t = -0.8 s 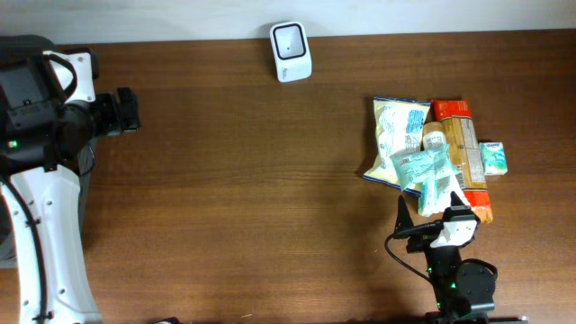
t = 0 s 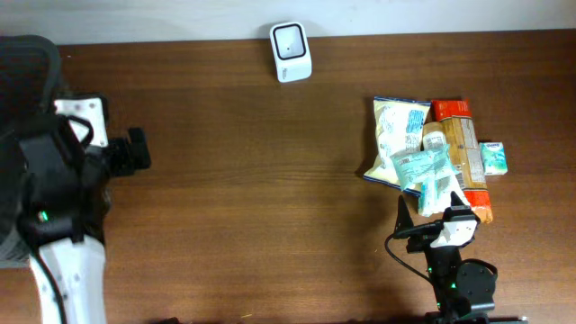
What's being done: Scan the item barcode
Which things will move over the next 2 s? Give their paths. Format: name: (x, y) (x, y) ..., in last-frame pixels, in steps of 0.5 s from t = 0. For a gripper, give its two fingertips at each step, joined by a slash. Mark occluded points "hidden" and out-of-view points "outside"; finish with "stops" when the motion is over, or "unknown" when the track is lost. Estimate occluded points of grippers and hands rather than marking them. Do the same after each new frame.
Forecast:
robot's left gripper: (87, 135)/(141, 130) (132, 195)/(183, 194) (138, 206)/(188, 205) stops

